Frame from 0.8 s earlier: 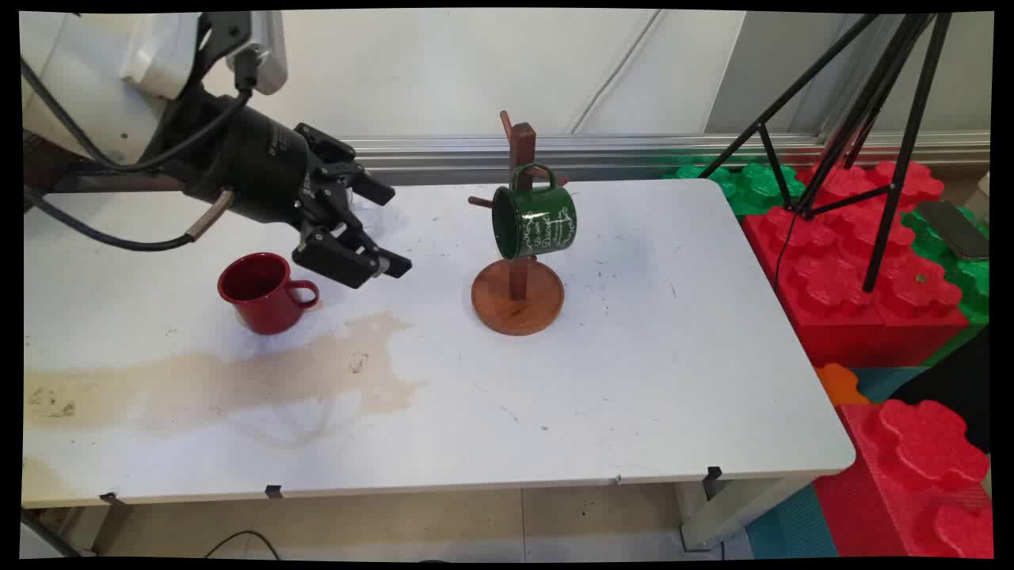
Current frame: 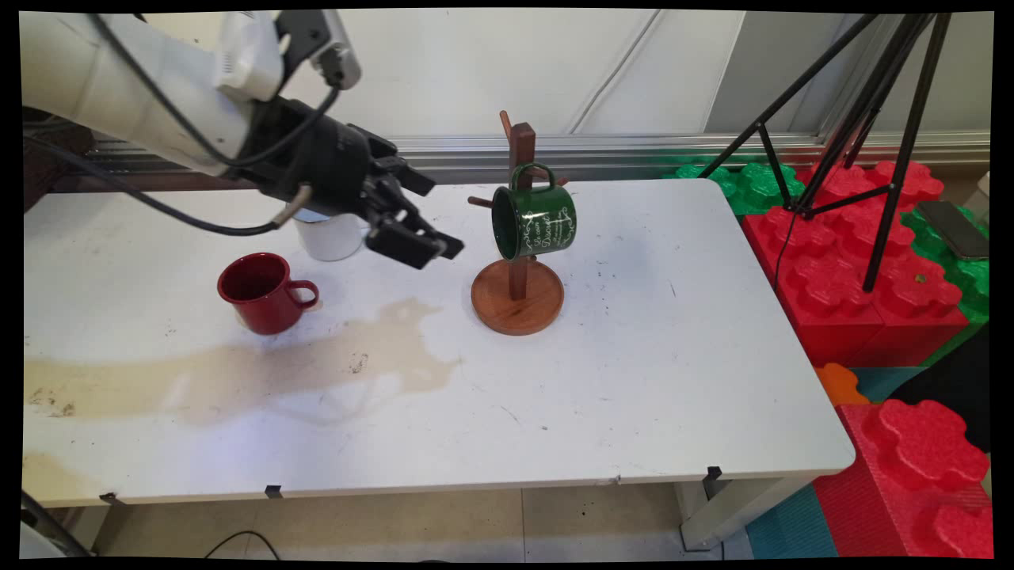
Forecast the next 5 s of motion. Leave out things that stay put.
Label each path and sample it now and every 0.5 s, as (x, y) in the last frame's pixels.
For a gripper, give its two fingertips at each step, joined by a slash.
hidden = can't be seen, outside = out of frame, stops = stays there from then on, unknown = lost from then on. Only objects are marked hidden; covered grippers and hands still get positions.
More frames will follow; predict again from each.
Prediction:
green mug with white pattern: (535, 218) (535, 218) (535, 218) (535, 218) (535, 218) (542, 215) (552, 207) (559, 205) (562, 224) (528, 260) (444, 285)
black two-finger gripper: (459, 249)/(431, 185) (498, 251)/(469, 192) (537, 253)/(507, 199) (561, 253)/(531, 201) (571, 252)/(540, 200) (568, 243)/(551, 213) (563, 232)/(557, 221) (566, 233)/(562, 223) (562, 259)/(558, 248) (517, 301)/(515, 289) (421, 325)/(423, 314)

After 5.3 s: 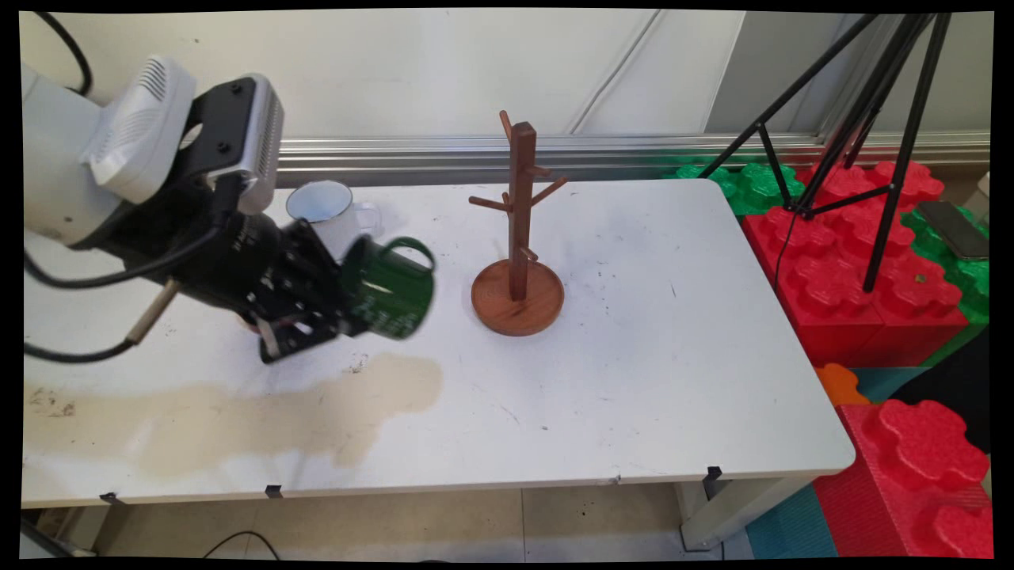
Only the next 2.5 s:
green mug with white pattern: (387, 288) (364, 274) (342, 260) (353, 263) (370, 267) (375, 271)
black two-finger gripper: (360, 326)/(363, 315) (339, 307)/(342, 297) (318, 288)/(322, 279) (331, 285)/(334, 277) (351, 287)/(354, 279) (360, 291)/(363, 283)

